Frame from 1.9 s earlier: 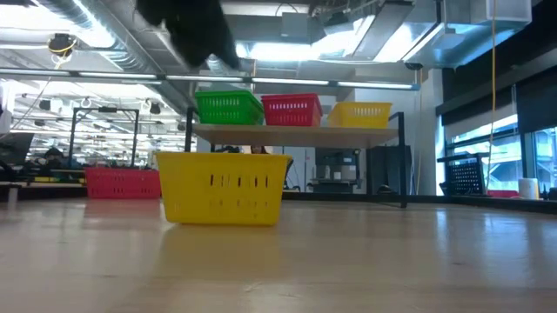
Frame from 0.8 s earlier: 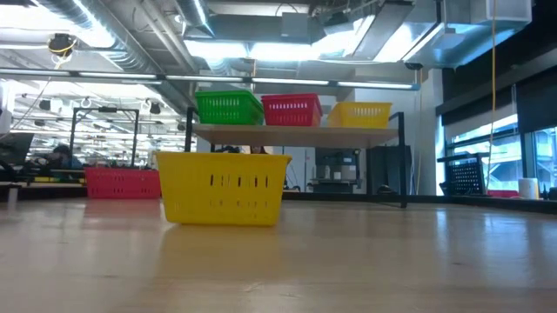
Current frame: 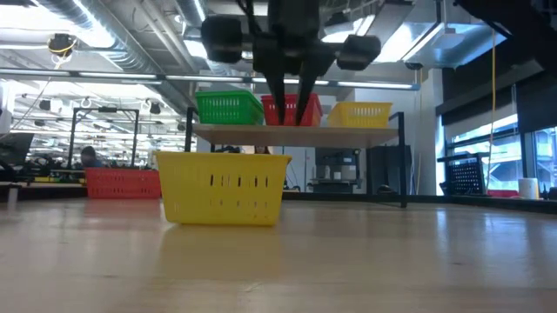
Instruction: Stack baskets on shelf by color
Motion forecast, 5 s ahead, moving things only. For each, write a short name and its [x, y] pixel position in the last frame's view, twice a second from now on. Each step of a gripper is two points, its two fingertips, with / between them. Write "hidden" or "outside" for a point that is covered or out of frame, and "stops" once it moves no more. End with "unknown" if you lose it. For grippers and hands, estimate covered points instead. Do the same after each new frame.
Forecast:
yellow plastic basket: [223, 188] [223, 188] [224, 188] [224, 188] [223, 188] [222, 188] [220, 188] [216, 183] [211, 158] [256, 65] [297, 6]
right gripper: [282, 124]/[297, 124] [276, 145]/[291, 146] [278, 159]/[292, 160] [277, 168]/[292, 169] [273, 169]/[289, 170] [271, 170]/[284, 171] [269, 174]/[282, 174] [262, 180]/[273, 180] [254, 148]/[259, 148] outside outside

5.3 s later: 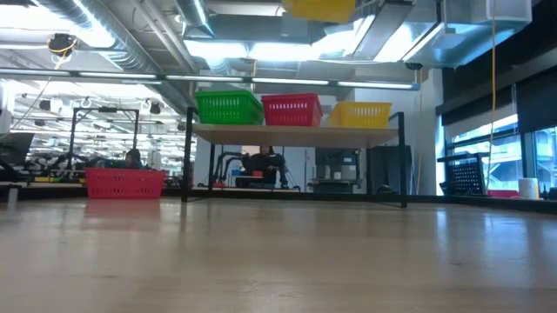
yellow plastic basket: [319, 0] [344, 34] [357, 70] [362, 91] [359, 103] [359, 109] stops
left gripper: outside outside outside outside outside outside [97, 23]/[130, 21] [100, 47]/[123, 45] [103, 71]/[116, 68] [109, 99]/[117, 97] [115, 125]/[122, 123]
right gripper: outside [358, 20]/[361, 21] [368, 58]/[371, 58] [372, 81]/[376, 81] [367, 87]/[373, 87] [352, 66]/[359, 67] [337, 42]/[343, 44] outside outside outside outside

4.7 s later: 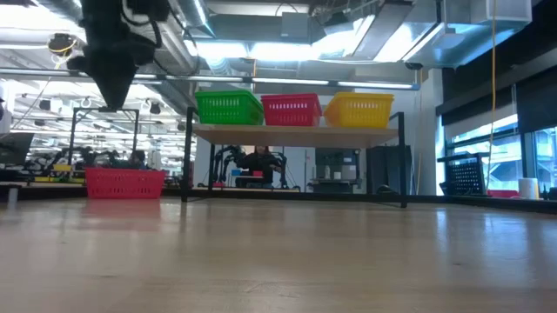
red plastic basket: [124, 183] [124, 183] [124, 183] [124, 183] [126, 183] [128, 183] [128, 183] [128, 183] [128, 183] [124, 178] [109, 147]
left gripper: [111, 110]/[118, 109] [118, 135]/[125, 133] [124, 157]/[131, 156] [129, 170]/[133, 170] [131, 173]/[133, 172] [132, 174]/[134, 173] [134, 174]/[135, 173] [134, 175]/[135, 174] [132, 180]/[133, 179] [127, 178]/[129, 176] [114, 144]/[116, 142]

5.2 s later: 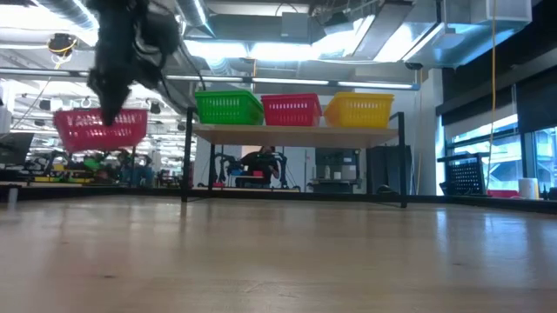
red plastic basket: [101, 130] [98, 99] [99, 121] [100, 143] [102, 163] [108, 171] [113, 180] [117, 185] stops
left gripper: [107, 126]/[110, 124] [95, 94]/[97, 92] [68, 123]/[72, 121] [41, 153]/[47, 151] [22, 169]/[30, 167] [34, 134]/[48, 134] [47, 98]/[67, 101] [54, 76]/[78, 82] outside outside outside

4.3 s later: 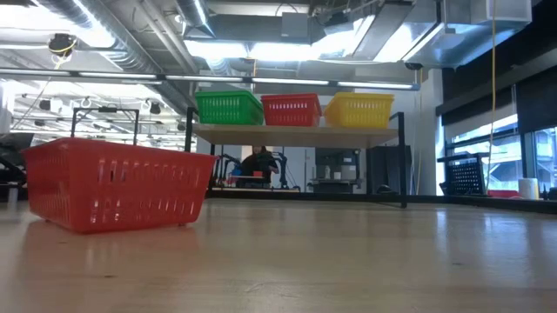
red plastic basket: [117, 185] [117, 185] [117, 185] [117, 185] [117, 185] [117, 185] [120, 185] [123, 185] [126, 185] [131, 186] [133, 186]
right gripper: outside outside outside outside outside [182, 106]/[198, 116] [182, 128]/[198, 137] [182, 150]/[199, 159] [183, 172]/[199, 180] [185, 180]/[201, 186] [186, 186]/[202, 190]

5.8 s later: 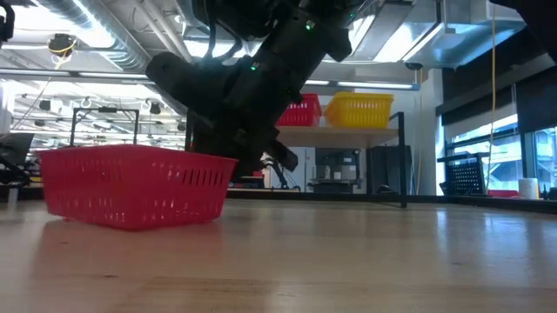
red plastic basket: [136, 187] [138, 155] [139, 100] [186, 8] [242, 5] [271, 33] [294, 58] [293, 76] [289, 87] [288, 90] [285, 96]
right gripper: [186, 187]/[197, 190] [183, 176]/[190, 179] [185, 139]/[190, 142] [207, 50]/[212, 53] outside outside [311, 75]/[314, 76] [313, 89]/[316, 90] [311, 96]/[315, 97] [306, 97]/[315, 98] [301, 92]/[313, 93]

